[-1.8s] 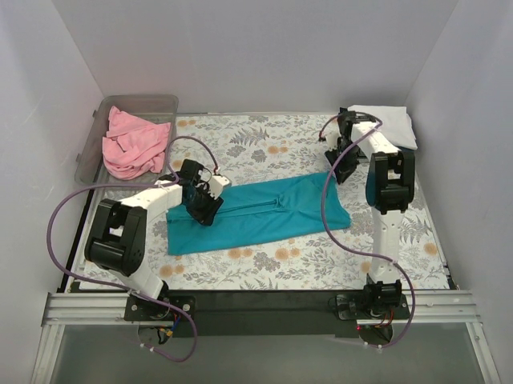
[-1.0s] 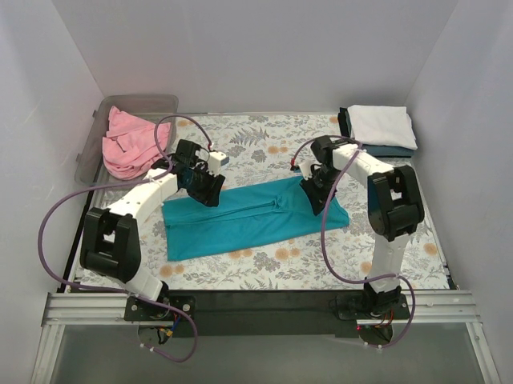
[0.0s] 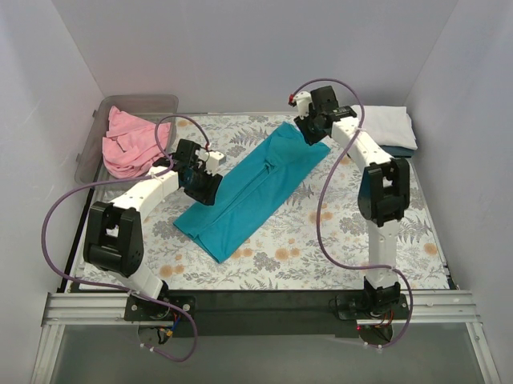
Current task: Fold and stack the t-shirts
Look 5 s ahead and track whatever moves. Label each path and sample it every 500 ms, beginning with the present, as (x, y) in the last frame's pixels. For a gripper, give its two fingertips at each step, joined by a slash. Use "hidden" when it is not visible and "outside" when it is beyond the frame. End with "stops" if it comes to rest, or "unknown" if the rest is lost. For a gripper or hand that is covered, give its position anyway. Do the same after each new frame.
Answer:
teal t-shirt: (249, 191) (249, 191) (249, 191) (261, 192) (265, 193) (265, 193) (264, 189) (266, 179) stops
robot's left gripper: (204, 197)/(213, 203) (207, 197)/(211, 200) (209, 206)/(210, 207) (230, 230)/(231, 231) (244, 225)/(245, 226) (241, 189)/(242, 189) (243, 197)/(244, 197) (243, 183)/(244, 183) (220, 144)/(238, 155) (237, 223)/(240, 245) (243, 242)/(242, 259)
robot's right gripper: (306, 142)/(311, 138) (300, 174)/(300, 174) (300, 179)/(300, 179) (296, 164)/(296, 164) (299, 159)/(299, 159) (293, 169)/(293, 169) (285, 194)/(285, 194) (283, 176)/(283, 176) (295, 138)/(301, 132) (306, 227)/(305, 206) (303, 246)/(300, 235)

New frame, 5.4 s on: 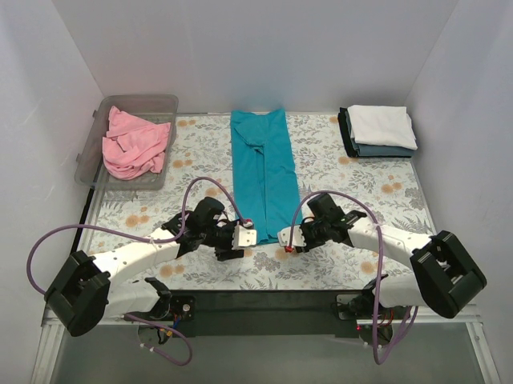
teal t-shirt: (266, 178) (266, 178) (266, 178) (266, 178) (265, 183) (264, 181) (264, 171) (265, 165) (264, 162) stops
robot's left gripper: (244, 239)/(244, 256) (243, 245)/(242, 258) (247, 237)/(246, 250) (247, 242)/(247, 249) (242, 249)/(242, 251) (235, 229)/(235, 231) (236, 197)/(236, 199) (235, 169)/(236, 171) (237, 164)/(237, 166) (237, 159)/(238, 164) (226, 152)/(232, 165)
robot's right gripper: (301, 243)/(299, 235) (299, 235)/(299, 235) (301, 236)/(301, 236) (301, 236)/(301, 236) (298, 242)/(298, 242) (297, 235)/(297, 235) (293, 193)/(293, 193) (289, 165)/(289, 165) (289, 164)/(289, 164) (289, 163)/(289, 158) (296, 169)/(296, 159)

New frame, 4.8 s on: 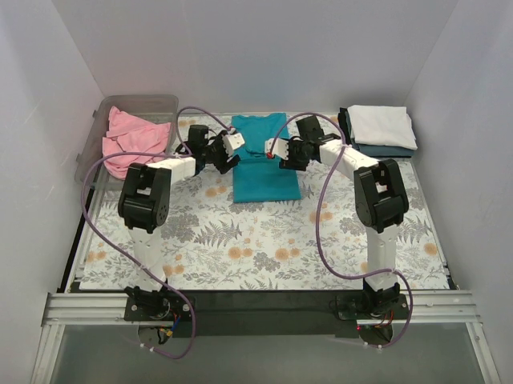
teal t-shirt: (264, 158) (264, 158) (264, 158) (262, 161) (260, 164) (258, 190) (254, 214) (251, 208) (251, 218) (248, 244) (248, 244)
robot's left gripper: (230, 149)/(237, 164) (235, 173)/(239, 183) (242, 194)/(244, 206) (242, 198)/(242, 200) (240, 187)/(241, 189) (234, 224)/(234, 226) (225, 210)/(225, 211) (226, 193)/(226, 195) (224, 227)/(224, 228) (236, 223)/(236, 232) (250, 225)/(249, 236)
robot's right gripper: (291, 167)/(292, 153) (290, 184)/(290, 177) (294, 204)/(293, 197) (294, 198)/(294, 198) (295, 183)/(295, 183) (295, 224)/(295, 224) (283, 209)/(283, 209) (279, 196)/(279, 196) (280, 222)/(280, 222) (268, 199)/(268, 197) (254, 208)/(254, 208)

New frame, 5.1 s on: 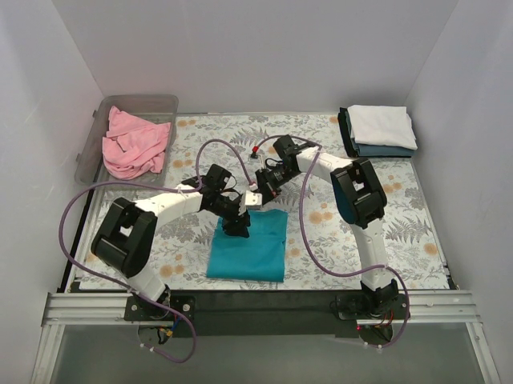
teal t-shirt: (248, 244) (248, 244) (250, 241) (251, 239) (252, 242) (252, 251) (251, 257) (251, 256) (253, 251) stops
robot's left gripper: (250, 226)/(249, 236) (251, 236)/(251, 238) (254, 224)/(254, 225) (255, 208)/(255, 209) (253, 229)/(253, 231) (253, 242)/(253, 244) (252, 243)/(252, 245) (258, 225)/(258, 227) (262, 213)/(261, 215) (262, 213)/(262, 215) (262, 218)/(262, 220)
robot's right gripper: (253, 208)/(253, 208) (252, 215)/(252, 215) (250, 227)/(250, 227) (250, 228)/(250, 228) (249, 201)/(249, 201) (254, 212)/(254, 212) (257, 228)/(257, 228) (258, 233)/(258, 233) (258, 235)/(258, 235) (259, 234)/(259, 234) (257, 221)/(257, 221)

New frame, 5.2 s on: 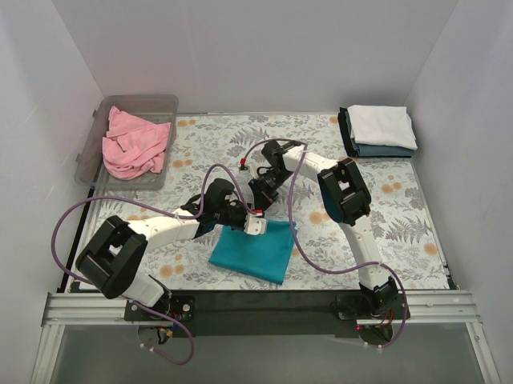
teal t-shirt: (254, 250) (255, 249) (255, 249) (255, 249) (255, 249) (256, 248) (260, 236) (263, 225) (264, 215) (265, 205) (265, 205)
robot's left gripper: (262, 219)/(262, 221) (265, 215)/(264, 224) (262, 209)/(264, 221) (255, 232)/(258, 241) (254, 234)/(258, 242) (253, 233)/(257, 239) (254, 228)/(259, 232) (245, 195)/(252, 200) (249, 196)/(255, 195) (243, 182)/(248, 180) (263, 224)/(267, 220)
robot's right gripper: (256, 217)/(256, 217) (271, 196)/(273, 195) (291, 220)/(294, 221) (291, 223)/(297, 223) (291, 226)/(293, 226) (295, 224)/(295, 224) (297, 217)/(297, 217) (290, 183)/(299, 178) (273, 193)/(281, 193) (273, 181)/(282, 181) (272, 212)/(280, 217)

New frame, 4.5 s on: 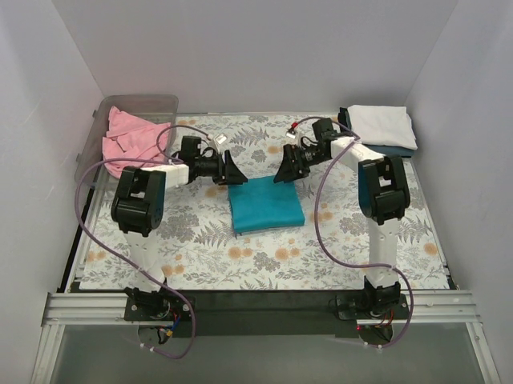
robot's left gripper: (243, 182)/(248, 180) (263, 224)/(267, 220) (253, 228)/(258, 223) (247, 214)/(252, 211) (264, 229)/(268, 225) (256, 207)/(260, 203) (245, 182)/(249, 178) (242, 176)/(246, 171) (244, 177)/(248, 173) (239, 166)/(244, 162) (270, 186)/(275, 197)
robot's right gripper: (273, 181)/(282, 181) (272, 212)/(280, 217) (271, 218)/(278, 224) (275, 208)/(282, 209) (273, 204)/(277, 207) (274, 201)/(277, 203) (270, 215)/(273, 217) (271, 181)/(274, 182) (277, 180)/(280, 182) (276, 162)/(285, 164) (301, 170)/(316, 164)

